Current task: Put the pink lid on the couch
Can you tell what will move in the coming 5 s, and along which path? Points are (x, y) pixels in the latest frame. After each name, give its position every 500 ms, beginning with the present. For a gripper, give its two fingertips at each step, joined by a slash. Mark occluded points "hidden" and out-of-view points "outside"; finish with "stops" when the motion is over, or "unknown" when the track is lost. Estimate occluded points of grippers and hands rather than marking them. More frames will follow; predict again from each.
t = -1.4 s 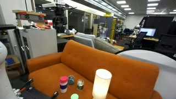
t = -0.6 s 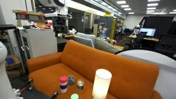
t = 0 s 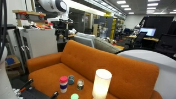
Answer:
gripper: (64, 42)/(58, 41) (64, 42)/(58, 41) (63, 43)/(57, 42) (59, 52)/(55, 49) (59, 54)/(56, 51) (60, 62)/(58, 59) (60, 71)/(59, 67) (60, 72)/(59, 68) (60, 77)/(60, 73) (62, 81)/(61, 76) (63, 80)/(62, 76)

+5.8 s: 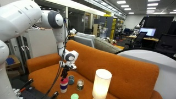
pink lid: (64, 80) (64, 80) (64, 80) (64, 79) (64, 79) (64, 77) (62, 72) (62, 68) (62, 69) (60, 74) (59, 76)
gripper: (62, 81)/(61, 77) (63, 80)/(62, 76) (63, 81)/(62, 77) (64, 81)/(63, 77) (65, 81)/(63, 77) (63, 80)/(62, 76) (63, 73)/(60, 70) (64, 68)/(59, 66) (65, 71)/(59, 69) (63, 74)/(57, 73) (61, 77)/(55, 76)

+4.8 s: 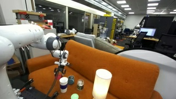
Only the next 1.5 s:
pink lid: (59, 76) (59, 77) (58, 82) (58, 84)

